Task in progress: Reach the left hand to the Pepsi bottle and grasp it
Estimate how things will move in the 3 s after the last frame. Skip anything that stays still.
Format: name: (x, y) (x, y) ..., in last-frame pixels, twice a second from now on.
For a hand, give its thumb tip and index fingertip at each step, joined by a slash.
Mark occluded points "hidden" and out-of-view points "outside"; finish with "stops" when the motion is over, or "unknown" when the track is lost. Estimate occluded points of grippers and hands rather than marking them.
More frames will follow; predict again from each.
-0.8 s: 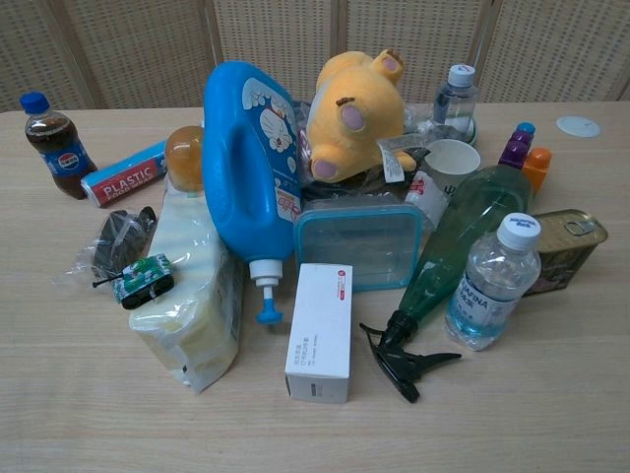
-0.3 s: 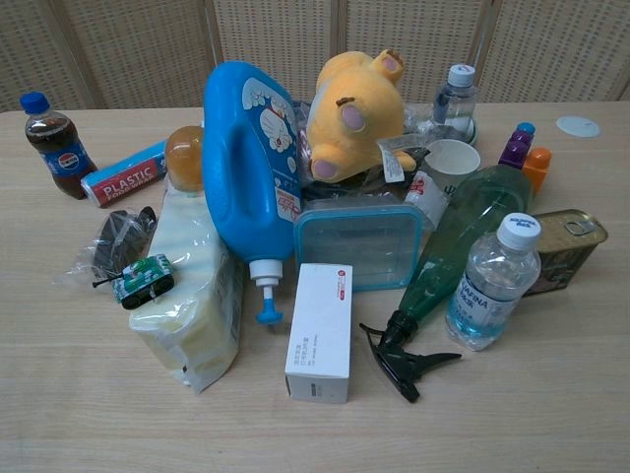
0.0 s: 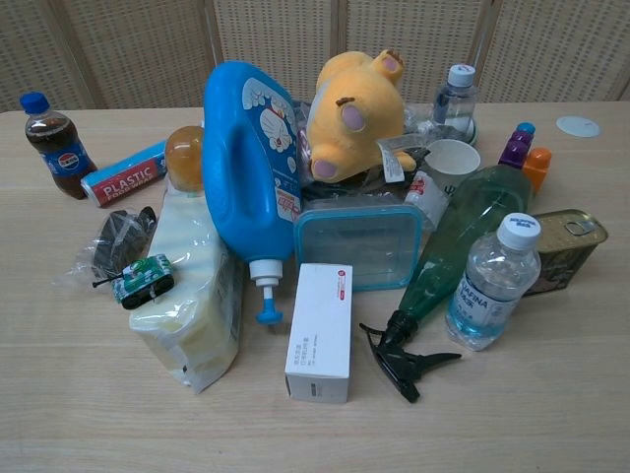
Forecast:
Pepsi bottle: (60, 149) (60, 149) (60, 149) (61, 148) (69, 144) (74, 148) (64, 119)
blue and red plastic wrap roll: (132, 172) (132, 172) (132, 172) (132, 172) (132, 172) (137, 179) (141, 184)
left robot hand: outside outside outside (53, 155)/(36, 79) (85, 164)/(66, 98) (93, 171)/(79, 122) (83, 146)/(68, 102)

